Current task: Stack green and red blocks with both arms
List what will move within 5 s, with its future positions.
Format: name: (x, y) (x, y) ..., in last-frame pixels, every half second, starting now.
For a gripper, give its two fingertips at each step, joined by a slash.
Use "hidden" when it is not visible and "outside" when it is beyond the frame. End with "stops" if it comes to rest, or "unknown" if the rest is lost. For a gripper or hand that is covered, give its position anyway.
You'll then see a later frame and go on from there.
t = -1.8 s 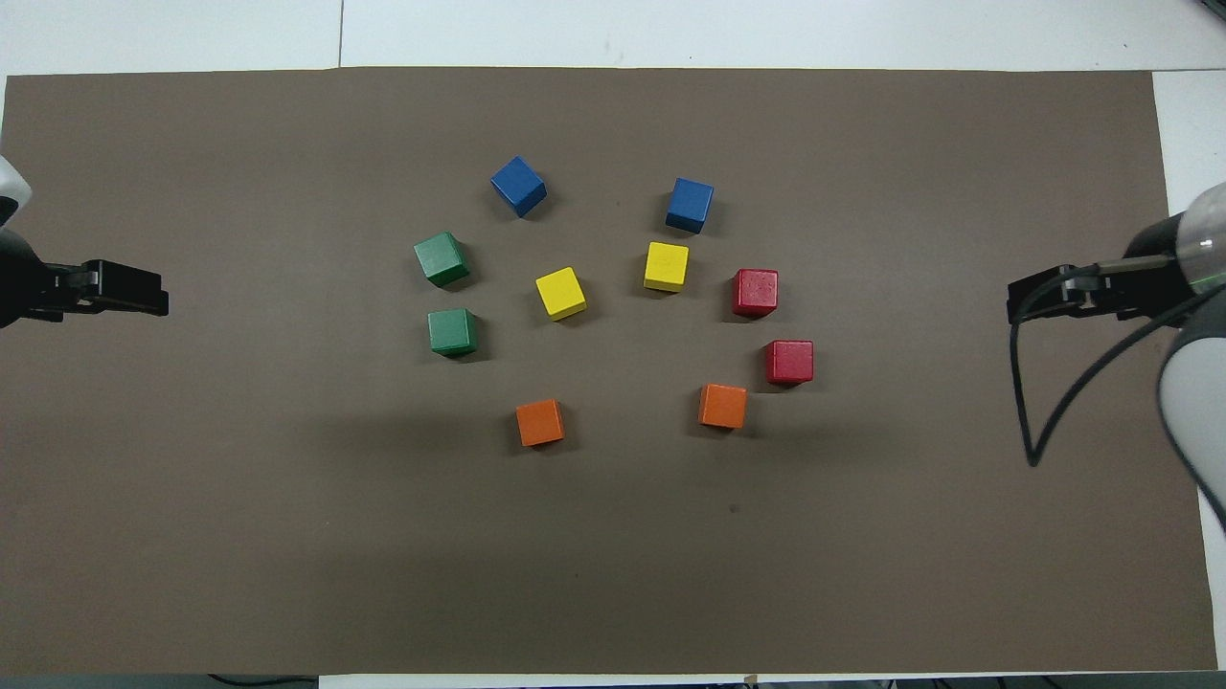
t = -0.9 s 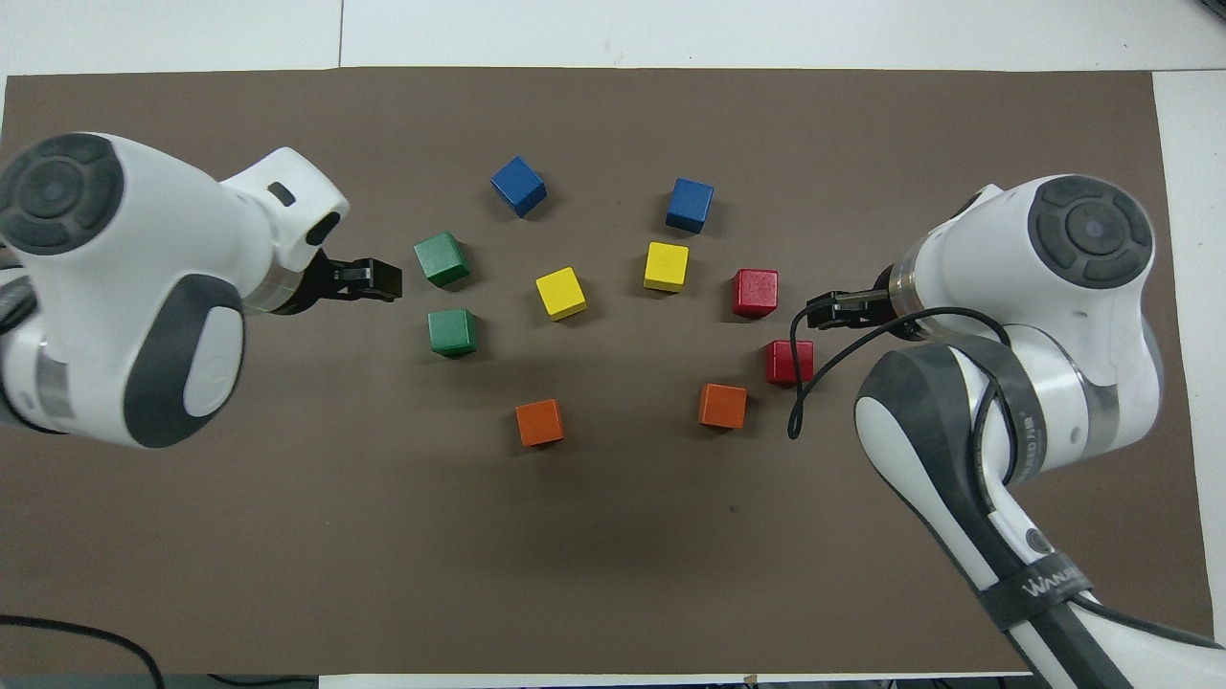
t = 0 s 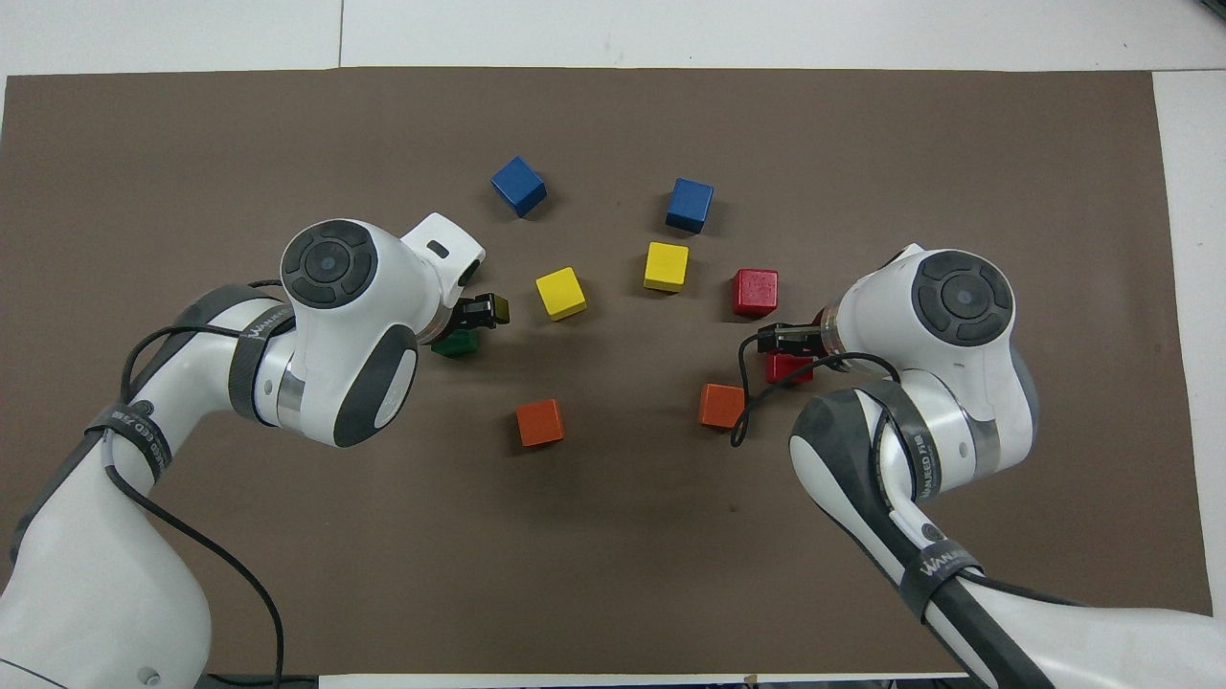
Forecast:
green block: (452, 333) (458, 335) (456, 337) (430, 320) (266, 292) (136, 327) (164, 343) (170, 339) stops
red block: (789, 362) (789, 362) (789, 362) (804, 355) (925, 273) (1004, 277) (1005, 293) (998, 299) stops
robot's left gripper: (488, 316)/(421, 325) (489, 321)/(424, 332) (484, 318)/(429, 327) (451, 301)/(413, 306) (263, 275)/(219, 280) (144, 318)/(100, 321) (192, 331)/(153, 336) (196, 326)/(158, 330) (194, 324)/(156, 326) (188, 317)/(120, 319) (213, 243)/(135, 250)
robot's right gripper: (846, 348)/(776, 346) (836, 356)/(767, 353) (830, 364)/(764, 361) (817, 361)/(778, 360) (972, 268)/(929, 274) (1022, 275)/(981, 282) (1023, 296)/(985, 303) (1017, 300)/(979, 307) (1012, 303)/(975, 309) (1029, 299)/(966, 310) (1037, 264)/(965, 276)

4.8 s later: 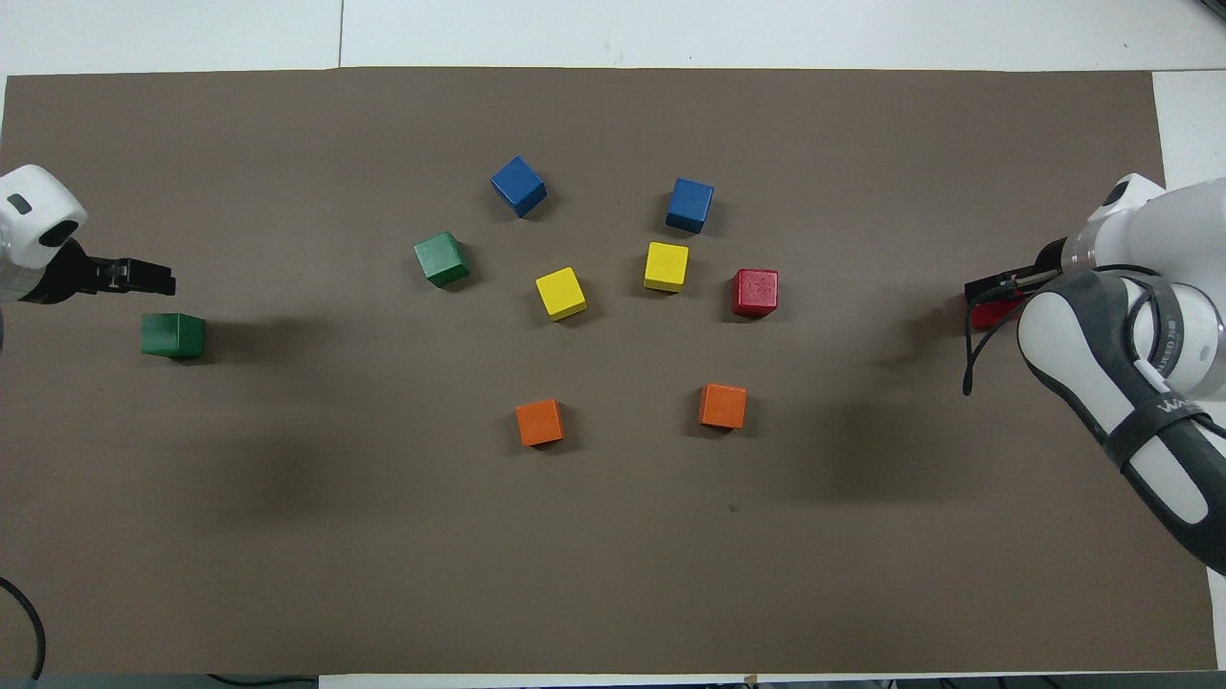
green block: (442, 258) (442, 258) (442, 258) (442, 258) (442, 258) (442, 259) (443, 261) (383, 246) (239, 268) (107, 304) (127, 314)
red block: (755, 291) (755, 291) (755, 291) (755, 291) (755, 291) (755, 291) (755, 291) (755, 291) (760, 291) (782, 286) (943, 269)
robot's left gripper: (166, 284)/(92, 285) (314, 228)/(239, 248) (419, 217)/(352, 247) (439, 200)/(379, 234) (454, 215)/(397, 247) (454, 222)/(400, 247) (450, 233)/(416, 248) (421, 216)/(384, 231) (220, 229)/(174, 231) (127, 281)/(85, 278) (154, 291)/(112, 286)
robot's right gripper: (1037, 283)/(970, 296) (989, 250)/(909, 255) (867, 279)/(789, 265) (835, 290)/(762, 274) (808, 286)/(739, 272) (803, 282)/(735, 271) (798, 284)/(732, 275) (791, 291)/(726, 283) (785, 296)/(727, 289) (798, 291)/(761, 289) (972, 256)/(929, 262)

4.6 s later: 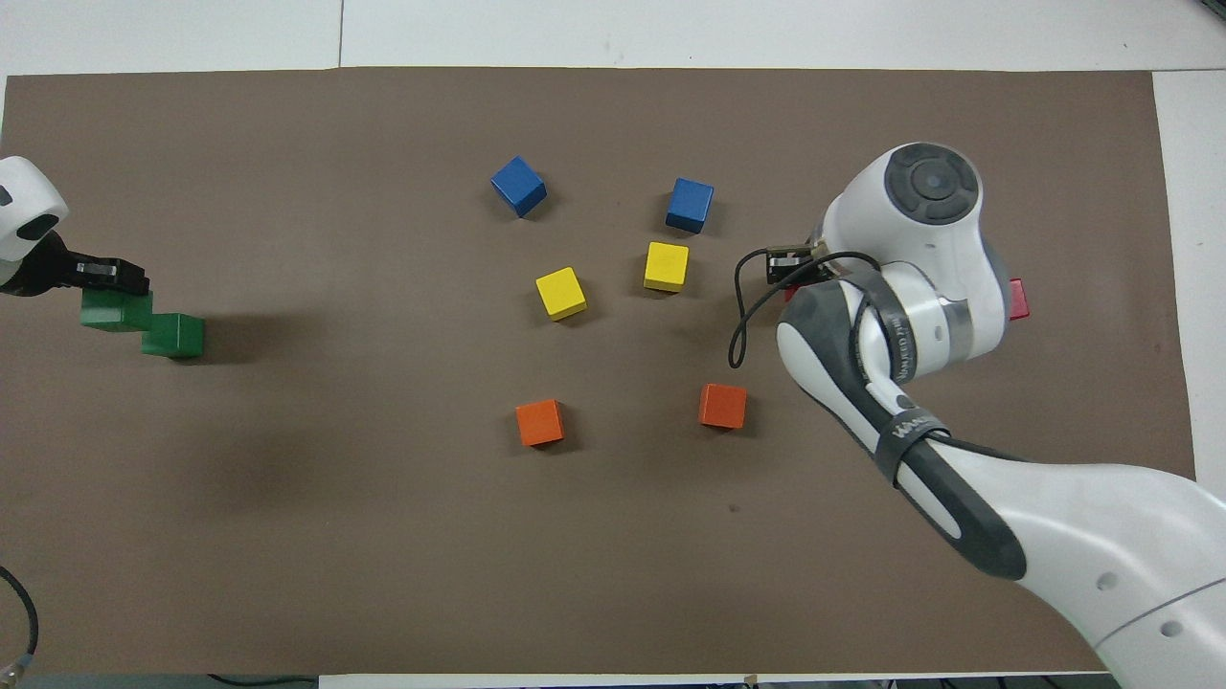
green block: (117, 308) (130, 316) (138, 325) stops
red block: (805, 279) (985, 266) (1020, 288) (1033, 297) (1028, 295) stops
robot's left gripper: (139, 284)/(97, 282) (154, 295)/(113, 290) (161, 306)/(120, 302) (162, 308)/(121, 304) (165, 308)/(116, 302) (167, 305)/(96, 295) (131, 267)/(52, 256) (129, 245)/(39, 245) (118, 278)/(18, 285) (137, 310)/(36, 315) (140, 306)/(41, 314)
robot's right gripper: (828, 281)/(788, 280) (1002, 261)/(958, 268) (1061, 291)/(1019, 299) (1050, 295)/(1009, 303) (1041, 295)/(1001, 304) stops

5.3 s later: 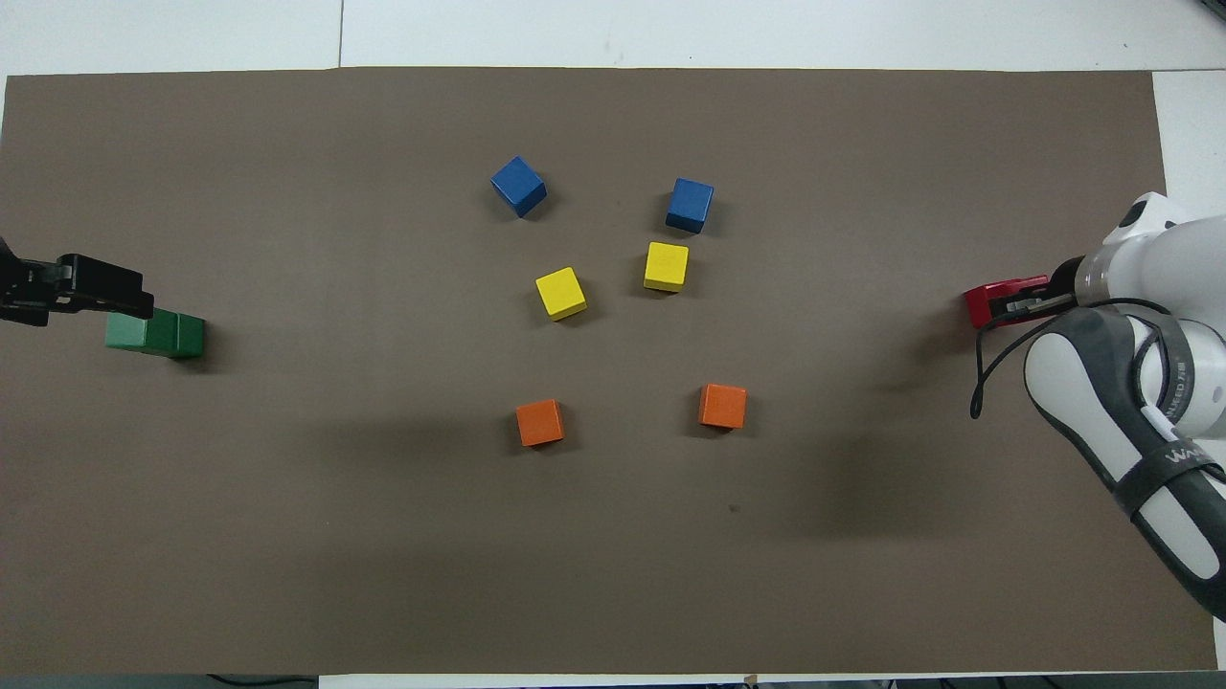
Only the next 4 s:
robot's right gripper: (1036, 298)/(996, 307) (1039, 301)/(988, 312) (1056, 291)/(985, 304) (1063, 277)/(987, 289) (1092, 316)/(1001, 328) (1120, 323)/(1021, 337) (1151, 292)/(1050, 303) (1160, 286)/(1058, 296) (1163, 285)/(1061, 294)

